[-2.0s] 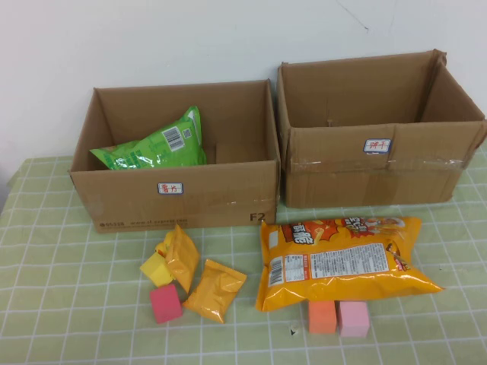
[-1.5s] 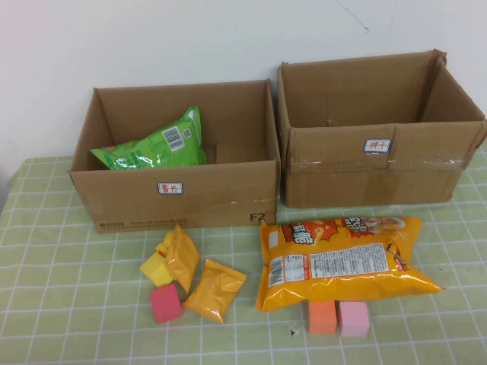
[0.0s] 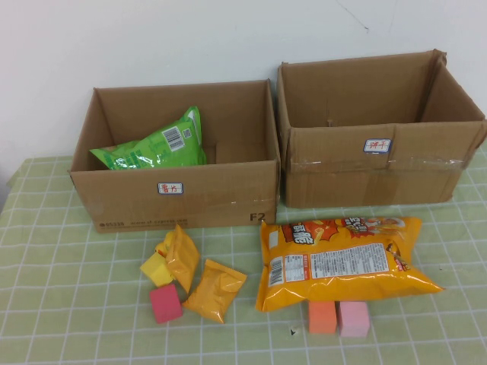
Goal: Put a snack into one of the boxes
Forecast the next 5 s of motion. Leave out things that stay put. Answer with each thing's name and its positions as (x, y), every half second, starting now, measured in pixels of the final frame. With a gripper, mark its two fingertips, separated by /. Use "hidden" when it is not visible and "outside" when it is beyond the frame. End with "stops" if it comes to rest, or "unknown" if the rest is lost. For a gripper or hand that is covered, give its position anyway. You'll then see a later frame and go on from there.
small orange snack packet: (182, 257) (182, 257) (182, 257) (182, 257) (183, 257) (189, 260) (200, 267) (198, 265) (197, 263) (198, 264) (202, 259)
robot's left gripper: outside outside (21, 280)/(21, 280) (130, 248)/(135, 249) (172, 229)/(201, 241) (187, 264)/(199, 269) (205, 260)/(213, 263) (201, 258)/(228, 280) (199, 256)/(220, 273) (206, 267)/(212, 272) (213, 255)/(213, 255)

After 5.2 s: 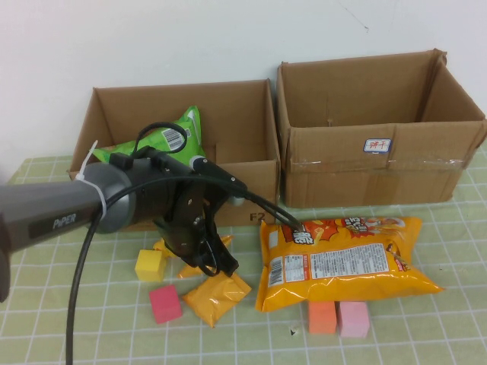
small orange snack packet: (205, 256) (210, 254) (219, 249) (218, 250) (214, 254) (214, 253) (216, 250) (217, 243) (240, 224) (296, 88) hidden
robot's left gripper: (211, 255)/(215, 258) (207, 265)/(239, 280) (226, 256)/(238, 262) (228, 259)/(230, 260) (236, 240)/(236, 240) (222, 244)/(254, 265) (235, 248)/(242, 253) (236, 242)/(237, 243) (256, 217)/(256, 217) (317, 61)/(317, 61) (341, 35)/(345, 35)

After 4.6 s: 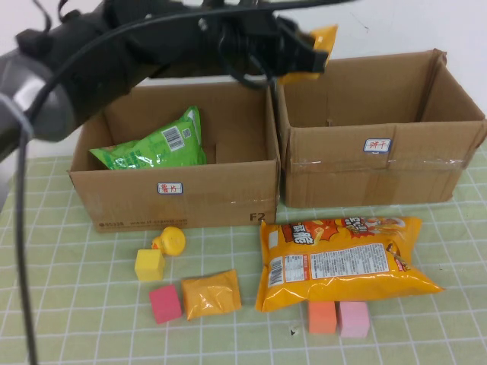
small orange snack packet: (211, 294) (211, 294) (211, 294) (211, 294) (211, 294) (211, 294) (211, 297) (212, 302) (218, 267) (262, 177) (330, 76)
robot's left gripper: (327, 31)/(327, 31) (341, 50)/(358, 53) (315, 67)/(317, 68) (246, 220)/(246, 221) (238, 301)/(241, 306) (214, 278)/(234, 313) (212, 287)/(233, 320) (212, 292)/(231, 320) (217, 290)/(229, 306) (269, 171)/(285, 183) (341, 23)/(360, 33)

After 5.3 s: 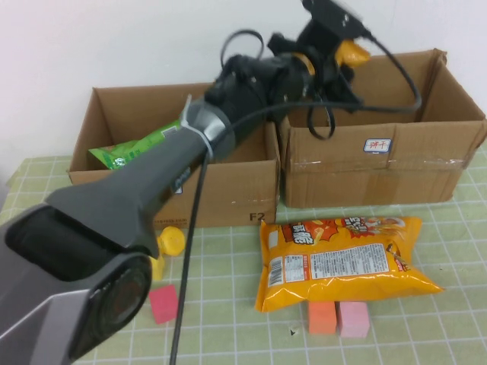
large orange chip bag: (342, 262) (342, 262) (342, 262) (342, 262) (342, 262) (341, 262) (340, 262) (333, 255) (336, 237) (341, 230) (308, 193)
robot's left gripper: (344, 58)/(369, 70) (325, 69)/(348, 84) outside outside (91, 237)/(91, 237) (53, 347)/(53, 347) (27, 321)/(27, 321) (26, 319)/(26, 319) stops
robot's right gripper: outside outside outside outside (434, 256)/(466, 252) (382, 274)/(408, 257) (380, 291)/(401, 267) (384, 268)/(387, 265) (380, 221)/(380, 221) (370, 163)/(371, 163) (366, 58)/(366, 58)

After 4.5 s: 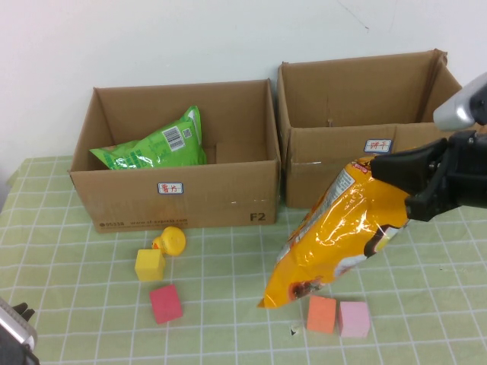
large orange chip bag: (341, 230) (308, 193) (275, 157) (242, 120) (242, 126) stops
robot's left gripper: (28, 316)/(28, 316) (29, 316)/(29, 316) (29, 316)/(29, 316) (30, 317)/(30, 317) (27, 314)/(27, 314) outside outside outside outside outside outside
robot's right gripper: (370, 163)/(371, 163) (366, 58)/(366, 58) outside (238, 19)/(255, 11) outside (363, 149)/(364, 148) (443, 219)/(444, 218) outside outside outside outside

